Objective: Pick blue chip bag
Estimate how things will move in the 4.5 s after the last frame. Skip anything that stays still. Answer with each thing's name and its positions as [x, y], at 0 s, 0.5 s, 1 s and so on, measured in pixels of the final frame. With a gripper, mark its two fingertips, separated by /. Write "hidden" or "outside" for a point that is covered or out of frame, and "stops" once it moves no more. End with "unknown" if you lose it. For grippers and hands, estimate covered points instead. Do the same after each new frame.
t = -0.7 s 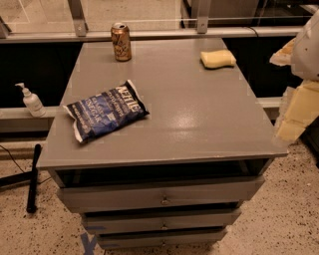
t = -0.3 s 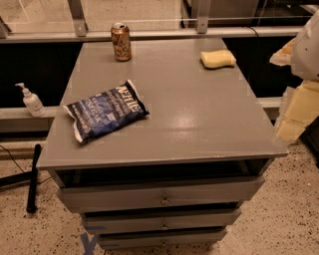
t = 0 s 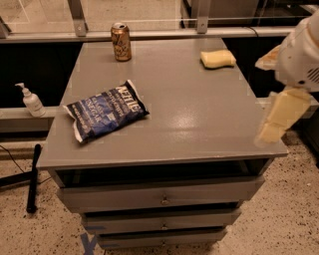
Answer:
blue chip bag: [106, 111] [106, 111] [106, 111] [106, 111] [106, 111] [104, 112] [101, 113] [100, 112] [103, 104] [106, 99]
robot gripper with yellow fingers: [259, 143]/[257, 65] [211, 137]/[216, 70] [174, 132]/[185, 73] [147, 130]/[163, 77] [132, 129]/[149, 83] [121, 123]/[135, 90] [120, 112]/[127, 96] [122, 103]/[124, 96] [125, 94]/[127, 88] [127, 88]/[129, 83]

